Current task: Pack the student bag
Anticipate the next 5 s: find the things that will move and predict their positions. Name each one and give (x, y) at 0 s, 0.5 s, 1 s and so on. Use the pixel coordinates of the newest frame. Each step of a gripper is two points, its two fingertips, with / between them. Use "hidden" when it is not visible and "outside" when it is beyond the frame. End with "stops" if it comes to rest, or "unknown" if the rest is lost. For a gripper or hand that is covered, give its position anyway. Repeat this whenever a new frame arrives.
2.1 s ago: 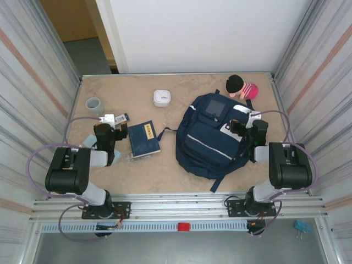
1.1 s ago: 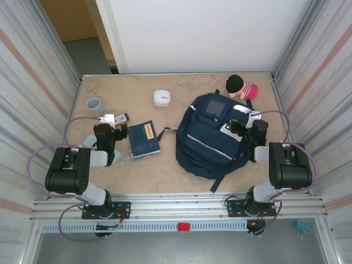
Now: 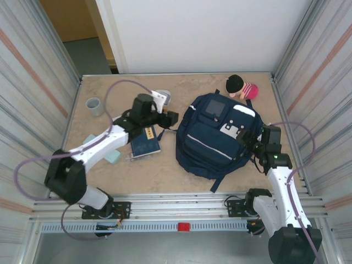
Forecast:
navy blue backpack: (217, 135) (217, 135) (208, 136) (189, 134) (188, 134) (188, 134) (188, 133) (183, 131) (174, 131) (168, 131) (168, 131)
blue book with yellow label: (144, 139) (144, 139) (143, 140) (137, 139) (137, 139) (137, 139) (136, 139) (134, 139) (130, 138) stops
white square box: (162, 98) (162, 98) (162, 98) (155, 95) (155, 94) (154, 94) (154, 93) (152, 92) stops
robot's left gripper: (163, 108)/(174, 111) (180, 134)/(186, 136) (170, 144)/(175, 146) (156, 146)/(166, 148) (166, 134)/(175, 145) (191, 143)/(191, 159) (197, 137)/(197, 153) (191, 142)/(191, 143) (170, 126)/(170, 127) (165, 123)/(165, 124) (165, 121)/(165, 121)
robot's right gripper: (242, 137)/(256, 147) (238, 146)/(250, 157) (223, 144)/(235, 152) (206, 135)/(219, 141) (219, 126)/(230, 133) (222, 136)/(232, 144) (222, 139)/(232, 147) (224, 135)/(233, 143) (219, 130)/(228, 131) (205, 139)/(212, 136) (204, 138)/(205, 138)

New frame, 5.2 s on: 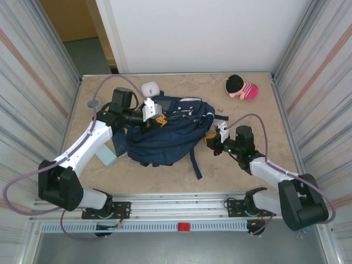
navy blue backpack: (168, 131) (172, 128) (176, 127) (177, 127) (178, 127) (179, 129) (179, 131) stops
robot's left gripper: (164, 119)/(164, 119) (171, 116)/(171, 117) (180, 111)/(180, 111) (185, 113)/(185, 113) (183, 117)/(183, 117) (185, 121)/(185, 121) (169, 121)/(177, 127) (166, 150)/(174, 152) (170, 154)/(178, 155) (175, 153)/(175, 153) (177, 154)/(177, 154)
robot's right gripper: (205, 138)/(205, 138) (205, 142)/(205, 142) (200, 144)/(200, 144) (186, 152)/(186, 152) (198, 138)/(206, 144) (200, 132)/(203, 136) (199, 134)/(200, 135) (196, 137)/(196, 138) (194, 136)/(194, 136) (194, 137)/(194, 137) (196, 138)/(196, 139)

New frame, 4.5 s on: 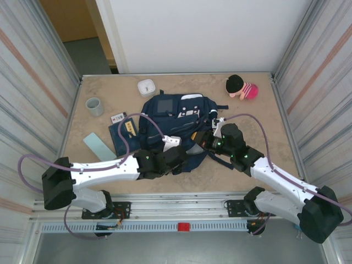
navy blue backpack: (179, 133) (179, 133) (182, 133) (185, 133) (189, 133) (192, 134) (196, 135) (198, 142) (203, 145) (203, 137) (203, 134)
robot's left gripper: (175, 153)/(175, 153) (177, 154)/(177, 154) (167, 155)/(167, 155) (172, 153)/(172, 153) (177, 155)/(177, 155) (170, 153)/(171, 154) (169, 151)/(169, 151) (155, 137)/(155, 137) (149, 129)/(161, 129) (152, 133)/(164, 131) (135, 133)/(147, 128)
robot's right gripper: (194, 137)/(194, 137) (196, 138)/(196, 139) (204, 136)/(204, 137) (199, 142)/(205, 150) (200, 143)/(201, 144) (201, 137)/(207, 144) (206, 136)/(207, 137) (214, 128)/(215, 129) (219, 131)/(219, 131) (210, 141)/(211, 141) (203, 140)/(214, 146)

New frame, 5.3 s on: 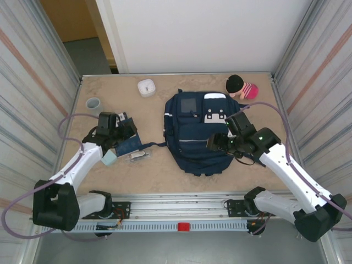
blue book with yellow label: (125, 137) (129, 131) (140, 130) (142, 130) (141, 131) (139, 132) stops
robot's left gripper: (116, 135)/(128, 126) (124, 134)/(135, 127) (135, 131)/(146, 125) (117, 132)/(126, 124) (115, 134)/(125, 126) (115, 134)/(124, 126) (120, 137)/(127, 130) (123, 138)/(130, 132) (125, 130)/(131, 125) (124, 134)/(131, 128) (121, 139)/(129, 133)
robot's right gripper: (212, 146)/(228, 150) (209, 143)/(224, 146) (186, 133)/(198, 134) (154, 130)/(166, 126) (148, 131)/(157, 129) (142, 140)/(152, 138) (151, 134)/(160, 133) (152, 136)/(156, 135) stops

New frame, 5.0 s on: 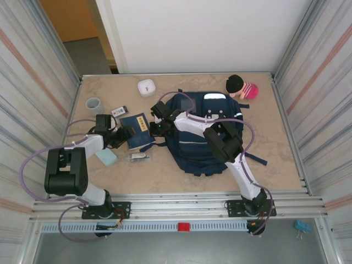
blue book with yellow label: (137, 131) (137, 129) (138, 113) (147, 105) (167, 113) (175, 125) (174, 150) (173, 150) (179, 140) (192, 130) (215, 125)
robot's left gripper: (121, 139)/(129, 133) (127, 138)/(132, 134) (128, 124)/(130, 124) (138, 110)/(139, 111) (154, 117)/(155, 118) (143, 113)/(151, 123) (150, 129)/(157, 149) (158, 142)/(160, 147) (161, 134)/(161, 135) (169, 129)/(169, 131) (172, 123)/(178, 138)
robot's right gripper: (153, 135)/(155, 135) (153, 135)/(154, 135) (156, 136)/(163, 136) (165, 124)/(174, 120) (176, 125)/(179, 120) (195, 133)/(195, 132) (192, 155)/(193, 154) (188, 156)/(188, 154) (204, 147)/(211, 135) (200, 145)/(201, 137) (226, 122)/(228, 121)

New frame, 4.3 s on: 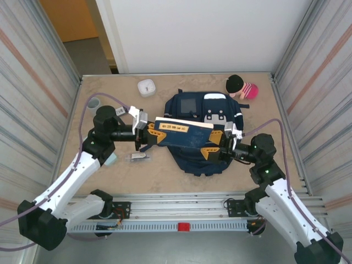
navy blue backpack: (203, 133) (203, 133) (203, 133) (203, 133) (203, 133) (201, 133) (197, 133) (190, 130) stops
blue book with yellow label: (183, 133) (206, 127) (229, 121) (238, 119) (239, 118) (242, 119) (251, 120) (251, 140) (229, 145) (216, 139) hidden
robot's left gripper: (165, 128)/(165, 129) (167, 121)/(171, 131) (187, 131)/(191, 146) (204, 133)/(206, 150) (201, 137)/(203, 150) (199, 138)/(199, 139) (193, 130)/(193, 131) (190, 123)/(191, 123) (191, 116)/(192, 116) (192, 112)/(192, 113) (193, 109)/(193, 109)
robot's right gripper: (202, 148)/(206, 136) (207, 134)/(208, 132) (237, 126)/(238, 126) (244, 129)/(245, 129) (244, 129)/(245, 130) (246, 126)/(247, 127) (255, 128)/(256, 129) (254, 147)/(255, 148) (235, 150)/(236, 151) (222, 142)/(222, 143) (215, 138)/(215, 140)

